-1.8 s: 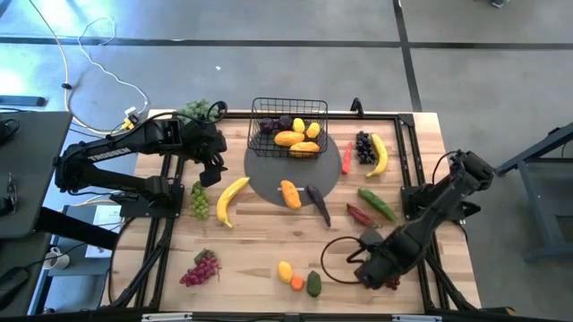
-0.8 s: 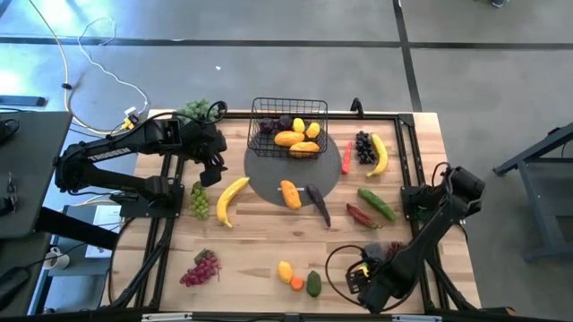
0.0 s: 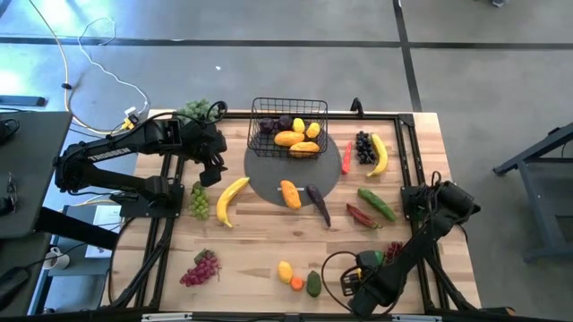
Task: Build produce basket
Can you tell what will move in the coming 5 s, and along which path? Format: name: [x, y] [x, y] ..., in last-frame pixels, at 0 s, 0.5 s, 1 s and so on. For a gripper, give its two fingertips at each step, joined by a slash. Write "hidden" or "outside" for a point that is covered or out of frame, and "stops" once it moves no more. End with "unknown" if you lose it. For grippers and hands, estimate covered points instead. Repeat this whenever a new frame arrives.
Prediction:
yellow lemon: [361, 273] [352, 271] [343, 270] [315, 228] [286, 185] [297, 137] [301, 120] [304, 113] [304, 117] [304, 120] [304, 122]
robot's left gripper: [223, 152]/[226, 168] [223, 152]/[226, 168] [223, 151]/[226, 167] [223, 150]/[226, 167] [223, 150]/[226, 167] [221, 149]/[226, 165] [222, 141]/[230, 156] [231, 132]/[240, 146] [242, 132]/[251, 146] [259, 138]/[266, 153] [265, 138]/[269, 154]
robot's right gripper: [358, 283]/[372, 281] [359, 285]/[365, 284] [341, 279]/[348, 278] [322, 241]/[329, 239] [308, 194]/[313, 190] [305, 142]/[309, 138] [306, 116]/[310, 112] [307, 123]/[310, 119] [309, 127]/[313, 122] [311, 126]/[316, 117] [307, 126]/[314, 117]

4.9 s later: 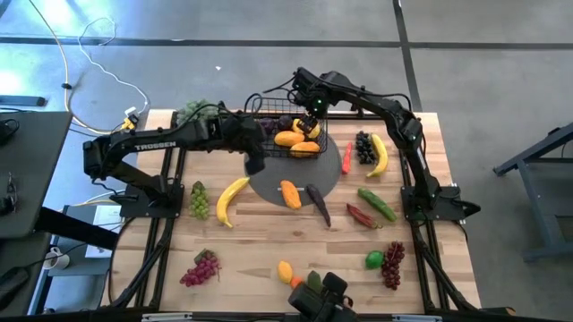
orange papaya: [290, 194] [290, 194] [290, 194] [290, 194] [291, 195] [293, 197] [296, 184] [297, 161] [299, 139] [297, 136] [294, 133]
robot's left gripper: [264, 138]/[269, 154] [268, 140]/[267, 157] [274, 151]/[268, 168] [285, 173]/[276, 188] [291, 186]/[281, 200] [292, 189]/[283, 202] [288, 192]/[284, 199] [291, 174]/[289, 182] [293, 137]/[294, 146] [284, 120]/[286, 128] [287, 131]/[288, 139]
robot's right gripper: [308, 124]/[314, 116] [304, 122]/[313, 116] [304, 117]/[315, 112] [314, 124]/[326, 120] [315, 133]/[328, 128] [316, 136]/[328, 130] [317, 136]/[329, 130] [329, 116]/[342, 110] [350, 118]/[363, 112] [344, 132]/[355, 127] [341, 132]/[352, 128]

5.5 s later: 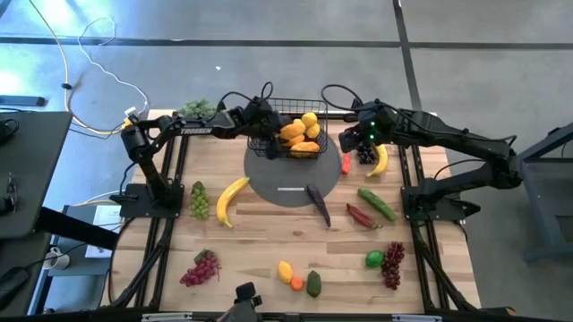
robot's left gripper: [285, 132]/[288, 141] [284, 133]/[287, 144] [283, 123]/[286, 135] [274, 118]/[277, 131] [268, 130]/[269, 144] [265, 148]/[264, 162] [265, 153]/[265, 167] [265, 153]/[265, 166] [265, 153]/[265, 166] [259, 152]/[259, 166] [256, 159]/[255, 173]
robot's right gripper: [340, 135]/[350, 130] [342, 137]/[352, 132] [345, 147]/[356, 143] [350, 176]/[360, 170] [355, 205]/[365, 195] [367, 243]/[370, 228] [380, 266]/[375, 249] [379, 273]/[373, 256] [379, 268]/[374, 252] [373, 265]/[371, 255] [348, 251]/[350, 242]

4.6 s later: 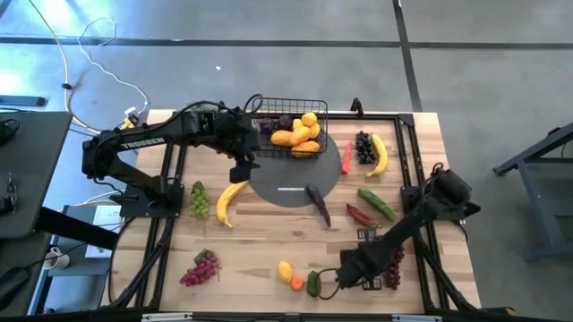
green lime: hidden hidden hidden [301, 150] [307, 125] [312, 119] hidden hidden hidden hidden hidden
robot's left gripper: [259, 152]/[259, 167] [255, 161]/[254, 175] [259, 166]/[258, 179] [261, 165]/[261, 178] [261, 165]/[262, 178] [263, 164]/[265, 177] [264, 164]/[266, 176] [264, 164]/[266, 176] [264, 167]/[266, 181] [267, 188]/[263, 205] [271, 214]/[262, 231]
robot's right gripper: [368, 265]/[367, 255] [342, 244]/[345, 236] [314, 208]/[319, 201] [300, 165]/[305, 159] [304, 129]/[309, 123] [309, 122]/[314, 116] [308, 126]/[315, 117] [310, 124]/[318, 113] [309, 124]/[319, 116] [300, 133]/[311, 127] [303, 137]/[317, 132]

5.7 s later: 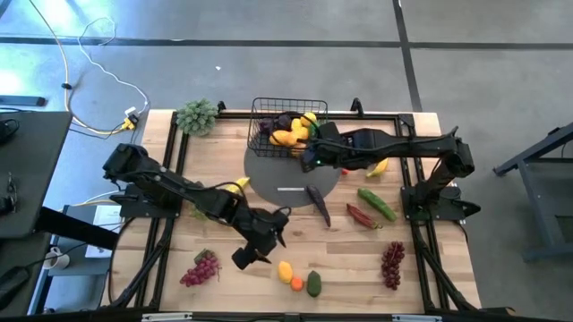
small yellow mango: [285, 271] [285, 271] [285, 271] [285, 271] [285, 272] [286, 270] [288, 258] [291, 225] [295, 178] [296, 140] [293, 116]
robot's left gripper: [284, 248]/[271, 262] [288, 260]/[275, 272] [291, 268]/[276, 279] [291, 269]/[277, 279] [290, 270]/[276, 280] [291, 266]/[280, 276] [289, 261]/[283, 267] [296, 223]/[292, 231] [297, 174]/[296, 183] [293, 138]/[295, 146] [290, 111]/[294, 118]
robot's right gripper: [310, 151]/[324, 145] [310, 154]/[325, 148] [310, 154]/[325, 149] [310, 157]/[324, 151] [310, 156]/[324, 151] [310, 156]/[325, 151] [314, 153]/[329, 148] [319, 145]/[333, 137] [321, 131]/[334, 122] [327, 116]/[340, 107] [324, 115]/[337, 108]

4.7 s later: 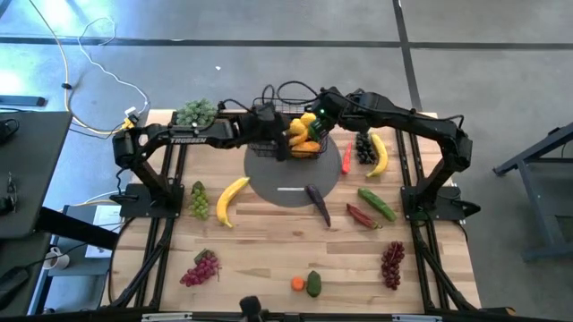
small yellow mango: [295, 128] [292, 108] [292, 109] [292, 117] [292, 121] stops
robot's left gripper: [293, 126]/[296, 134] [290, 106]/[294, 113] [290, 107]/[293, 114] [290, 113]/[294, 120] [287, 109]/[293, 120] [276, 99]/[284, 111] [263, 124]/[270, 137] [260, 164]/[261, 179] [256, 193]/[253, 210] stops
robot's right gripper: [326, 114]/[339, 105] [322, 117]/[336, 111] [320, 120]/[334, 116] [315, 129]/[329, 125] [309, 145]/[322, 139] [306, 157]/[317, 149] [304, 178]/[312, 167] [303, 215]/[307, 200] [305, 260]/[310, 245] [303, 274]/[316, 266] [307, 281]/[321, 276]

